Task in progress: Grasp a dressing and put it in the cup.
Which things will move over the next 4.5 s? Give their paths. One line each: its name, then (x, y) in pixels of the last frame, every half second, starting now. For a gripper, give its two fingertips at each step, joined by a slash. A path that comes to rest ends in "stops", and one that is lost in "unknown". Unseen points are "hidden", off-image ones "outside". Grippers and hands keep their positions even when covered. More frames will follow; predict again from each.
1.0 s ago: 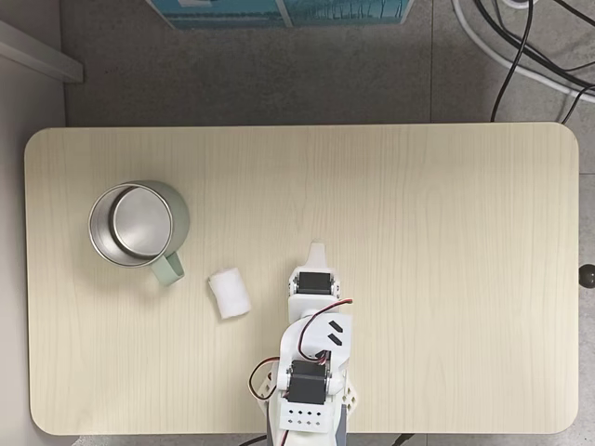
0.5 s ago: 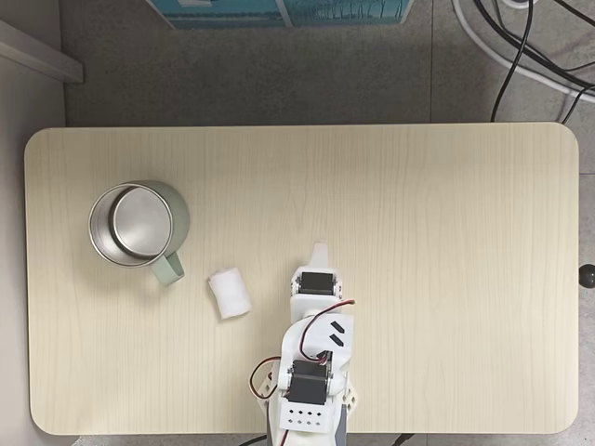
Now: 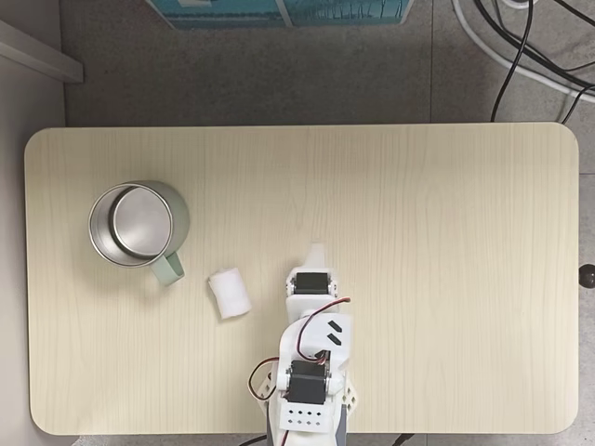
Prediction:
white gauze dressing roll: (230, 293) (230, 293) (230, 293) (230, 293) hidden (205, 313) (175, 298) (144, 252) (135, 228) (139, 227)
white robot gripper: (315, 244)/(316, 248) (266, 256)/(283, 263) (220, 303)/(259, 294) (215, 303)/(252, 290) (224, 301)/(242, 294) (204, 312)/(222, 304) (166, 301)/(185, 292) (134, 260)/(153, 252) (98, 233)/(146, 234) (79, 231)/(151, 239)

